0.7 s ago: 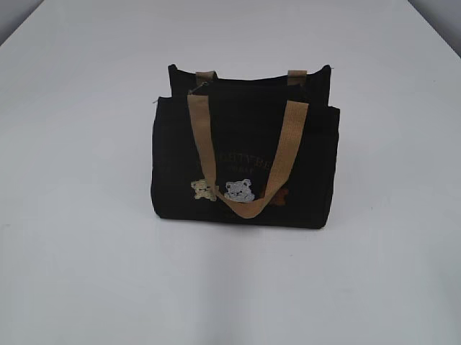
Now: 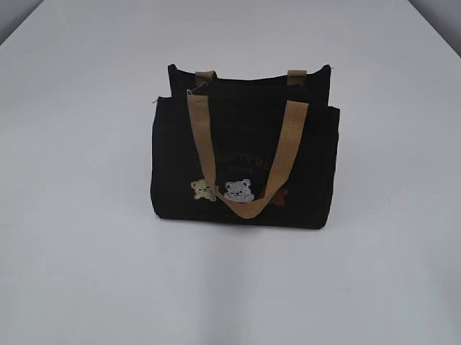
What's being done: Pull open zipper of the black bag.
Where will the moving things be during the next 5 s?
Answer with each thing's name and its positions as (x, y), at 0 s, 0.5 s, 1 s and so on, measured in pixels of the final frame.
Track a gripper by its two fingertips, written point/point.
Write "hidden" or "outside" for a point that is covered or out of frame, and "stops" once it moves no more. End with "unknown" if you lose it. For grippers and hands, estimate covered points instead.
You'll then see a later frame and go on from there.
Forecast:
black tote bag with tan straps: (245, 150) (245, 150) (245, 150) (246, 151) (247, 152) (248, 152) (248, 152) (248, 152) (250, 153) (253, 153) (255, 154)
metal zipper pull: (197, 88) (197, 88) (197, 88) (198, 90) (199, 92) (199, 93) (199, 93) hidden hidden (212, 88) (225, 83)
left gripper: outside outside (140, 134)/(127, 115) (162, 137)/(149, 119) (184, 139)/(171, 122) (193, 139)/(180, 124) (193, 139)/(180, 124) (194, 140)/(181, 124) (195, 140)/(182, 125) (197, 140)/(185, 125) (199, 139)/(186, 124)
right gripper: outside outside outside outside (314, 52)/(324, 28) (253, 71)/(256, 53) (167, 99)/(158, 89) (177, 106)/(167, 96) (197, 110)/(186, 102) (208, 99)/(200, 93) (219, 82)/(212, 76)

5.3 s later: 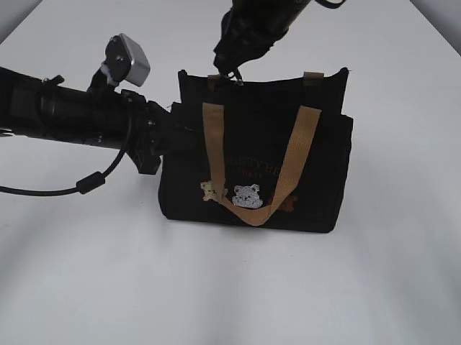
metal zipper pull: (237, 77) (346, 94) (358, 111) hidden hidden hidden hidden hidden hidden hidden hidden
left gripper: (200, 139)/(187, 124) (198, 139)/(185, 124) (185, 141)/(175, 124) (145, 132)/(148, 124) outside outside outside outside outside outside outside
right gripper: (226, 74)/(220, 69) (351, 80)/(344, 74) (332, 77)/(330, 69) (346, 59)/(376, 50) outside outside outside outside outside outside outside

